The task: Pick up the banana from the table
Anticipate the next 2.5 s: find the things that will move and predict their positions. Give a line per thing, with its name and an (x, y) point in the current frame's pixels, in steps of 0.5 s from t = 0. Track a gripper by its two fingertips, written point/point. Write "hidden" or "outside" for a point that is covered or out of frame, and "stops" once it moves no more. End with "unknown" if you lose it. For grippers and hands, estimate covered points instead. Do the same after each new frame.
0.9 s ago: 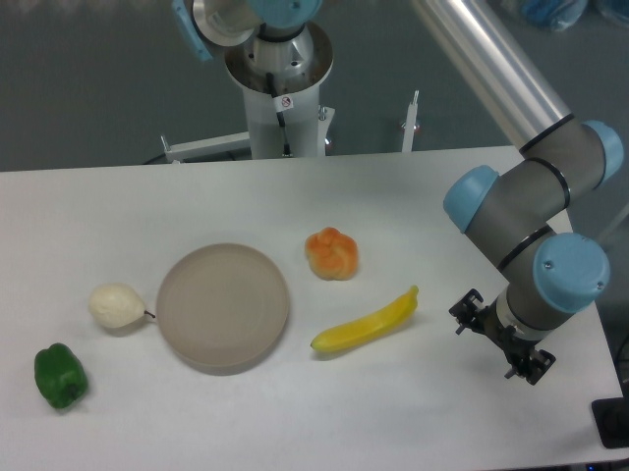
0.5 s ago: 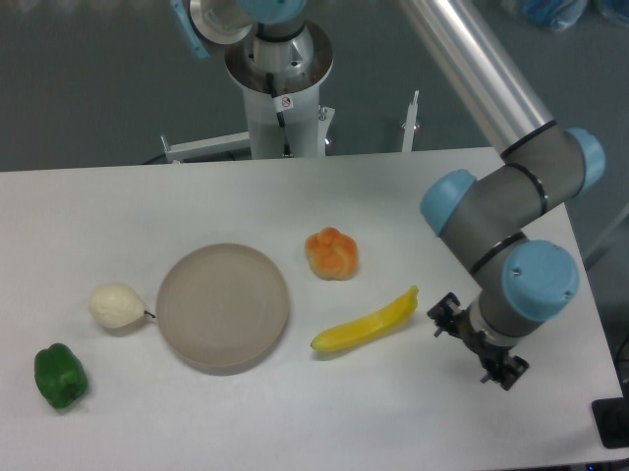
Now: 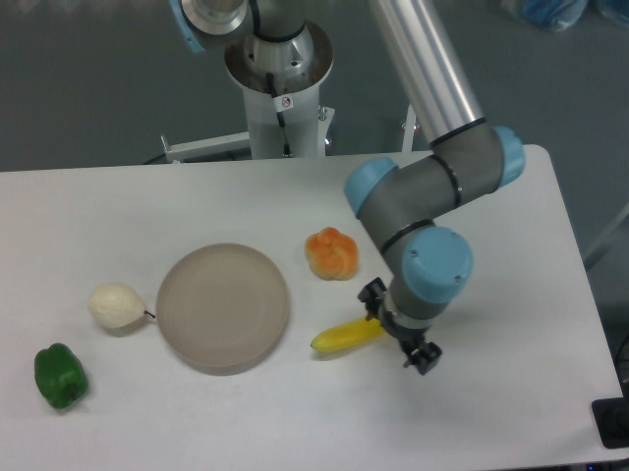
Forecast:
yellow banana: (367, 326) (367, 326) (386, 337) (425, 342) (483, 340) (503, 338)
gripper: (408, 360)/(373, 318) (366, 354)/(336, 311) (353, 345)/(350, 342) (411, 350)/(411, 350) (470, 348)/(470, 348) (495, 350)/(495, 350)

